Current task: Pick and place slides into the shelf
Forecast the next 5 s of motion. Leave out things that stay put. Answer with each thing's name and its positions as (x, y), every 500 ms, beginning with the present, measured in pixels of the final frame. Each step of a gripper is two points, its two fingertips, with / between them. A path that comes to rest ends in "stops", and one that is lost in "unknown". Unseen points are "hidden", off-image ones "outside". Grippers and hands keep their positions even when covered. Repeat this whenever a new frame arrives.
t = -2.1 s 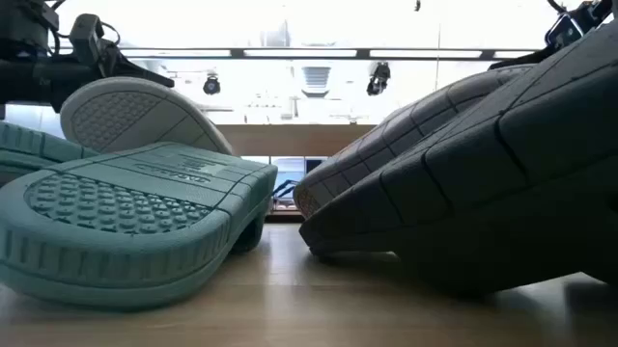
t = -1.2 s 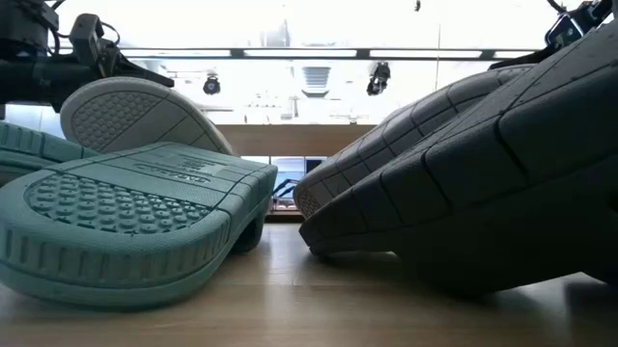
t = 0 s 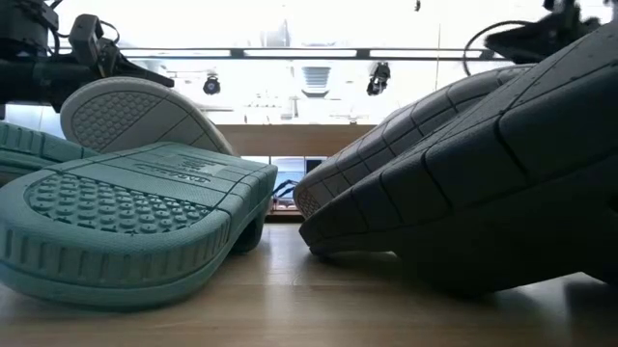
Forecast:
light gray slide sandal: (430, 152) (430, 152) (430, 152) (412, 128) (383, 87) (360, 57) (365, 73) (369, 88) (373, 101) (377, 109) (377, 109)
black slide sandal: (494, 175) (494, 175) (494, 175) (491, 177) (484, 179) (479, 181) stops
green slide sandal: (135, 223) (135, 223) (135, 223) (136, 223) (138, 224) (141, 225) (143, 226) stops
robot's left gripper: (175, 108)/(174, 96) (175, 107)/(175, 94) (173, 121)/(173, 111) (174, 126)/(173, 116) stops
robot's right gripper: (482, 38)/(482, 39) (449, 83)/(449, 85) (586, 84)/(575, 97) (517, 129)/(502, 129) (459, 143)/(458, 143) outside outside (381, 47)/(381, 46) (385, 100)/(385, 93) (409, 78)/(425, 80) (353, 73)/(382, 87)

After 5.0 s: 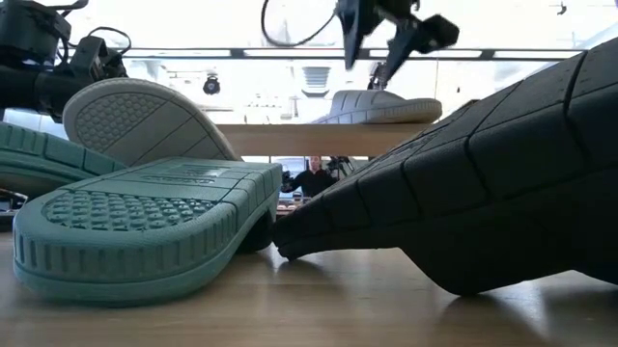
light gray slide sandal: (377, 109) (355, 114) (352, 113) (349, 112) (348, 112) (347, 113) (346, 114) (346, 114) (347, 114) (360, 113) (367, 113)
robot's right gripper: (353, 73)/(382, 87) (391, 100)/(415, 96) (314, 59)/(338, 73) (360, 108)/(386, 111) (360, 84)/(386, 88) (386, 103)/(407, 100) (378, 95)/(398, 92) (294, 84)/(302, 88) (274, 102)/(274, 102) (325, 114)/(326, 114) (342, 77)/(342, 77)

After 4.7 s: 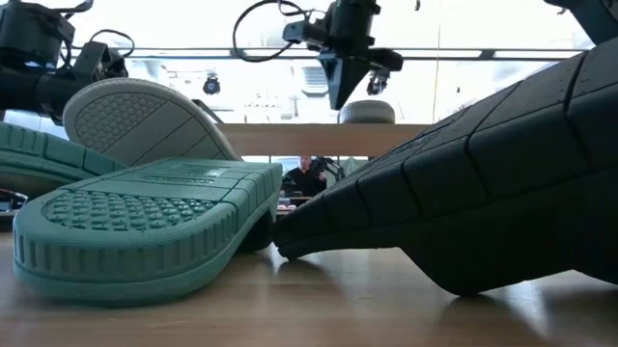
light gray slide sandal: (367, 113) (367, 113) (367, 113) (367, 113) (375, 109) (402, 100) (416, 101) (430, 103) (440, 105) (445, 107) (449, 109)
robot's left gripper: (174, 133)/(174, 124) (174, 134)/(174, 124) (174, 137)/(174, 127) (173, 145)/(173, 137) (173, 146)/(173, 137) (173, 146)/(173, 137) (174, 146)/(174, 138) (174, 146)/(174, 138) (175, 141)/(176, 132) (178, 134)/(178, 125) (178, 134)/(178, 125)
robot's right gripper: (336, 107)/(336, 107) (360, 73)/(361, 73) (356, 89)/(361, 82) (357, 119)/(359, 109) (368, 129)/(369, 124) (409, 95)/(409, 95) (427, 104)/(427, 104) (413, 100)/(413, 100) (410, 116)/(409, 115) (422, 117)/(421, 117) (427, 124)/(426, 120)

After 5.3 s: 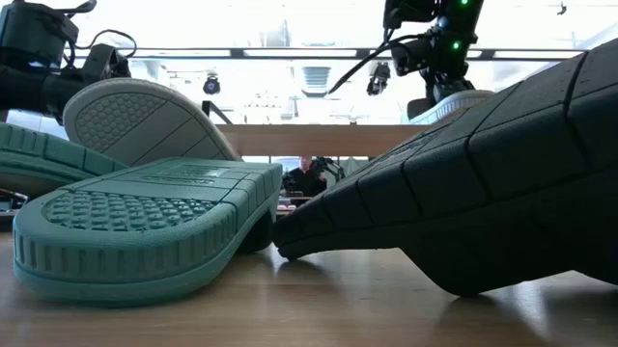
black slide sandal: (479, 181) (479, 181) (479, 181) (479, 181) (479, 181) (480, 182) (476, 182) (457, 181) (439, 162) (387, 106) (335, 50)
green slide sandal: (147, 228) (147, 228) (147, 228) (147, 228) (147, 228) (147, 228) (142, 228) (121, 228) (124, 224) (184, 209) (245, 194)
green slide sandal: (64, 176) (64, 176) (64, 176) (64, 176) (64, 176) (64, 176) (64, 176) (64, 176) (65, 177) (71, 181) (78, 185)
light gray slide sandal: (157, 148) (157, 148) (157, 148) (157, 148) (157, 148) (157, 148) (157, 148) (157, 148) (156, 150) (148, 156) (140, 163)
robot's right gripper: (432, 119)/(428, 110) (443, 106)/(440, 99) (454, 103)/(452, 96) (481, 50)/(486, 65) (478, 34)/(494, 64) (479, 114)/(503, 148) (447, 115)/(472, 164) (364, 39)/(401, 117) (333, 80)/(353, 119) (354, 38)/(358, 45) (344, 36)/(337, 29)

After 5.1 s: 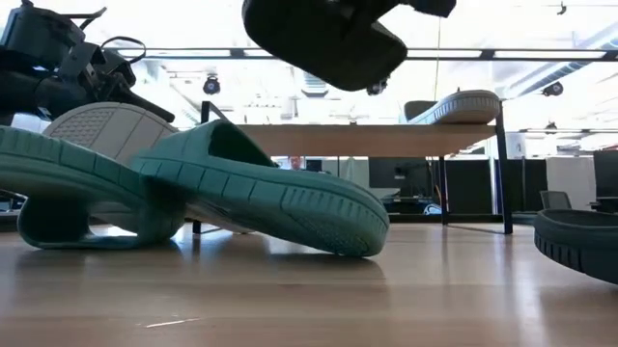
black slide sandal: (324, 39) (313, 69) (305, 99) (303, 105) (307, 107) (310, 107) (314, 106) stops
robot's left gripper: (174, 142)/(172, 131) (175, 142)/(172, 131) (175, 139)/(172, 129) (178, 118)/(175, 103) (209, 32)/(201, 11) (235, 23)/(229, 4) (241, 4)/outside (244, 34)/(239, 17) (252, 46)/(246, 34) (297, 89)/(296, 84) (310, 106)/(311, 104)
robot's right gripper: (344, 39)/(336, 31) (317, 70)/(310, 62) (312, 110)/(305, 102) (310, 119)/(300, 108) (313, 124)/(304, 111) (312, 125)/(309, 115) (317, 119)/(322, 112) (318, 92)/(333, 101) (330, 25)/(352, 41) outside/(391, 5) outside/(399, 9)

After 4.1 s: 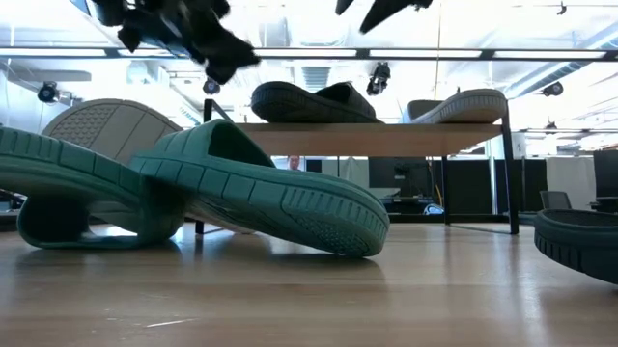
black slide sandal: (317, 105) (316, 106) (315, 107) (314, 108) (296, 106) (277, 104) (266, 105) (264, 109) (259, 110) (253, 110) (250, 110)
robot's left gripper: (258, 61)/(253, 51) (300, 94)/(299, 89) (313, 108)/(314, 106) (313, 117)/(314, 117) (276, 79)/(276, 79) (254, 103)/(254, 103) (254, 109)/(259, 109) (235, 86)/(254, 81) (197, 70)/(197, 70) (190, 78)/(192, 78) (178, 94)/(179, 93)
robot's right gripper: (339, 13)/(362, 29) outside/(395, 6) outside/(399, 9) outside/(403, 11) (401, 20)/(427, 25) (408, 41)/(430, 41) (395, 63)/(411, 63) (354, 76)/(366, 88) (325, 130)/(325, 130) (288, 128)/(288, 128) (300, 129)/(301, 129)

